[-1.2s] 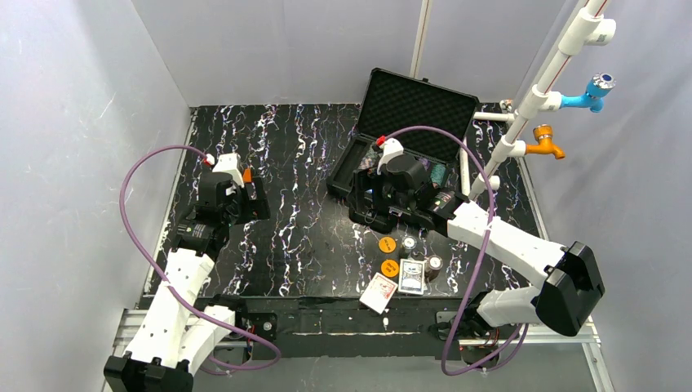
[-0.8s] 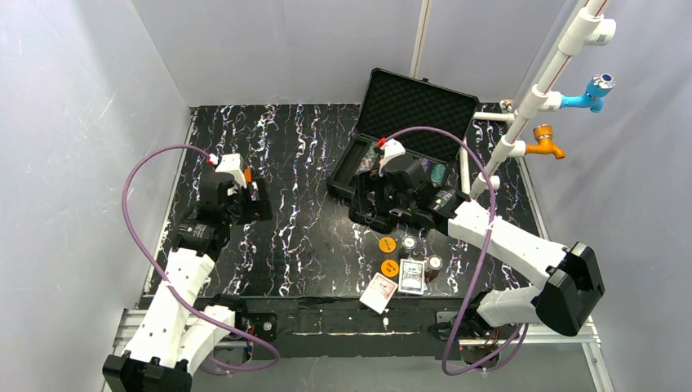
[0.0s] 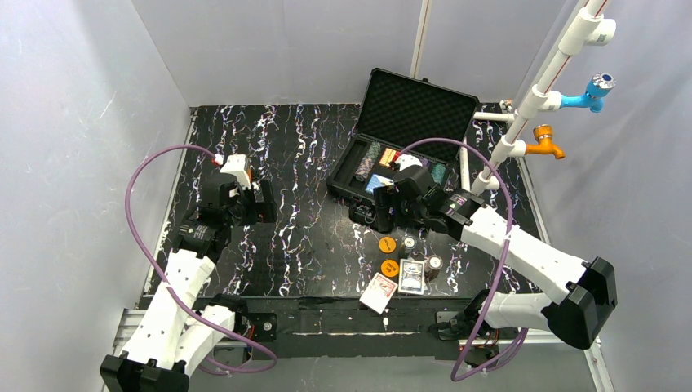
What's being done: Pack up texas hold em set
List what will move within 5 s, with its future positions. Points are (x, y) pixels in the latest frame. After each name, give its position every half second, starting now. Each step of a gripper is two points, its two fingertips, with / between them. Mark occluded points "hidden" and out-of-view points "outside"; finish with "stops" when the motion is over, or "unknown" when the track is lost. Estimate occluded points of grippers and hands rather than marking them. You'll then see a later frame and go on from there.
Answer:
grey poker chip stack: (408, 247) (408, 247) (408, 247) (408, 247) (408, 247) (408, 247) (400, 245) (379, 243) (361, 245) (354, 244) (344, 233)
left gripper: (274, 220)/(268, 184) (275, 220)/(270, 184) (276, 221)/(271, 185) (277, 221)/(272, 185) (278, 222)/(273, 186) (279, 222)/(274, 186) (284, 225)/(283, 195) (293, 230)/(302, 213) (301, 235)/(318, 220) (319, 246)/(326, 225) (339, 253)/(330, 226)
right gripper: (382, 230)/(398, 226) (391, 240)/(412, 238) (394, 243)/(416, 242) (396, 246)/(417, 245) (397, 248)/(417, 246) (399, 249)/(417, 248) (393, 245)/(409, 246) (375, 237)/(388, 244) (358, 238)/(370, 246) (353, 236)/(362, 245) (346, 225)/(351, 238)

